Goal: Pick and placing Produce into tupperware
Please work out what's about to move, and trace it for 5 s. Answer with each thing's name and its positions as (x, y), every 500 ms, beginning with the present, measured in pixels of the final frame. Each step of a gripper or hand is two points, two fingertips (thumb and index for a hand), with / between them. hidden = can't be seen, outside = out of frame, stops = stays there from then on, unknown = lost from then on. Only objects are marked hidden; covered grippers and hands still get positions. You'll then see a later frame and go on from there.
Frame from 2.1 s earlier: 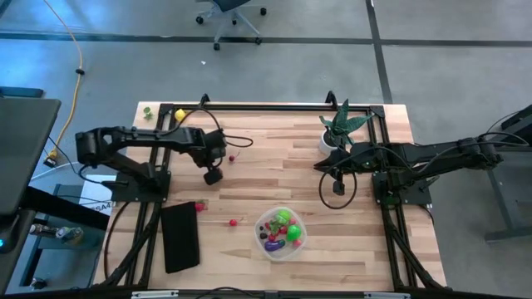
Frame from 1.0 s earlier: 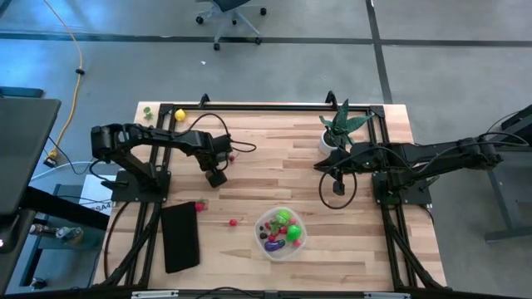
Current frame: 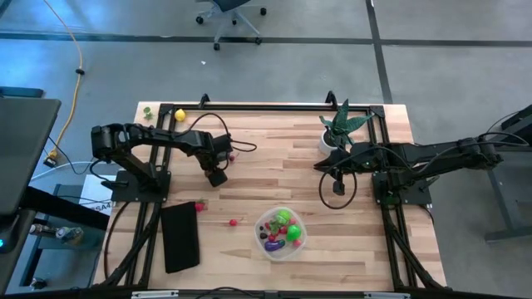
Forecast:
brown kiwi: hidden hidden (234, 164) (254, 206) hidden hidden (266, 229) stops
robot's left gripper: (214, 168)/(218, 177) (214, 167)/(218, 176) (239, 160)/(240, 173) (262, 202)/(259, 217) (277, 225)/(272, 239) (279, 230)/(273, 243) (278, 224)/(270, 241) (245, 168)/(243, 183) (231, 149)/(232, 161) (230, 148)/(231, 160) (230, 153)/(232, 164)

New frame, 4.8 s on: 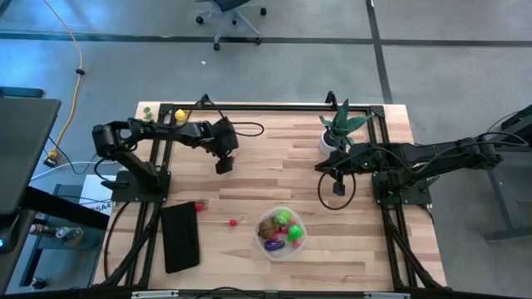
dark red cherry: (232, 158) (232, 158) (232, 158) hidden hidden (259, 183) hidden hidden hidden (274, 221) (274, 221)
robot's left gripper: (231, 151)/(232, 162) (230, 153)/(231, 165) (232, 155)/(232, 162) (232, 156)/(232, 160) (237, 155)/(237, 159) (262, 181)/(261, 186) (274, 216)/(272, 220) (277, 219)/(275, 224) (276, 214)/(272, 222) (242, 209)/(241, 216) (233, 216)/(233, 223)

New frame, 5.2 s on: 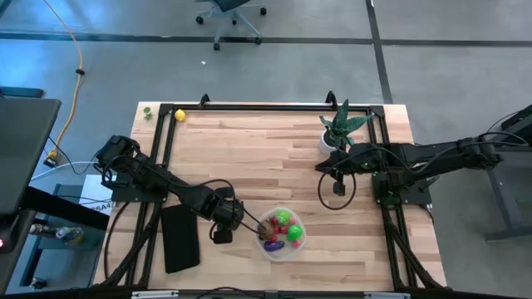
bright red cherry: hidden hidden hidden hidden hidden (269, 223) hidden hidden hidden (282, 238) (282, 238)
robot's left gripper: (233, 216)/(233, 224) (233, 217)/(233, 226) (234, 217)/(234, 226) (234, 218)/(234, 224) (237, 213)/(237, 219) (262, 210)/(261, 216) (277, 226)/(275, 232) (280, 225)/(277, 231) (278, 219)/(274, 228) (239, 191)/(239, 197) (210, 192)/(212, 199)

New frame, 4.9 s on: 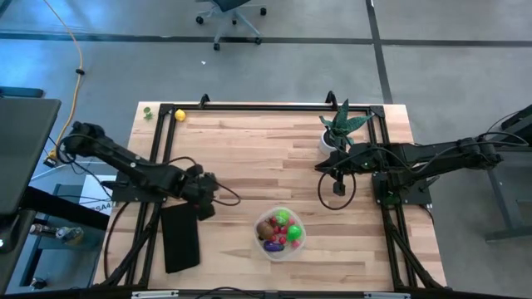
red strawberry: hidden (199, 206) (200, 206) (202, 210) (203, 214) (203, 214) (204, 212) hidden (215, 199) stops
robot's left gripper: (213, 192)/(215, 197) (200, 195)/(202, 207) (196, 197)/(199, 211) (198, 200)/(201, 213) (199, 202)/(200, 211) (199, 202)/(201, 209) (201, 201)/(202, 209) (205, 199)/(206, 205) (209, 198)/(210, 203) (211, 192)/(210, 204) (216, 192)/(212, 203)

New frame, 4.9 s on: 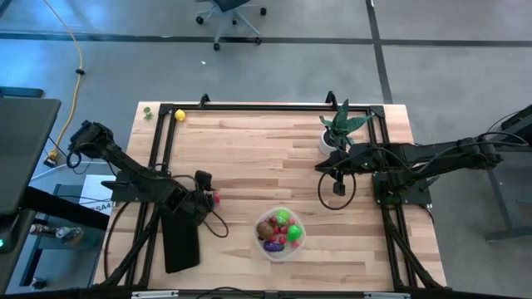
red strawberry: (215, 199) hidden hidden hidden hidden (257, 203) (270, 223) hidden hidden hidden (274, 227)
robot's left gripper: (215, 190)/(212, 202) (219, 193)/(212, 202) (219, 197)/(211, 205) (219, 197)/(214, 203) (230, 193)/(226, 199) (263, 198)/(259, 204) (283, 225)/(278, 231) (285, 230)/(279, 236) (285, 225)/(277, 234) (265, 169)/(262, 177) (218, 116)/(223, 122)

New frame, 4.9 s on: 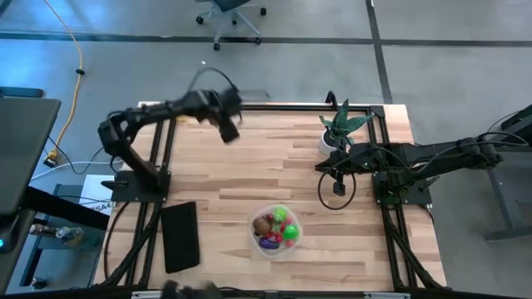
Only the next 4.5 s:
hand on the left: outside outside outside outside outside outside (182, 276)/(166, 286) (179, 256)/(164, 261) (175, 256)/(161, 260) (172, 256)/(158, 259)
hand on the right: outside (179, 277)/(183, 270) (180, 270)/(185, 261) (195, 280)/(198, 276) outside outside (185, 290)/(189, 277) (186, 279)/(192, 275) (198, 285)/(203, 282) (210, 292)/(215, 288)
robot's left gripper: (225, 119)/(229, 126) (202, 113)/(209, 113) (199, 113)/(206, 111) (210, 119)/(217, 118) (210, 118)/(218, 119) (201, 117)/(208, 115) (194, 109)/(201, 106) (207, 78)/(214, 81) (209, 81)/(215, 83) (198, 77)/(202, 78)

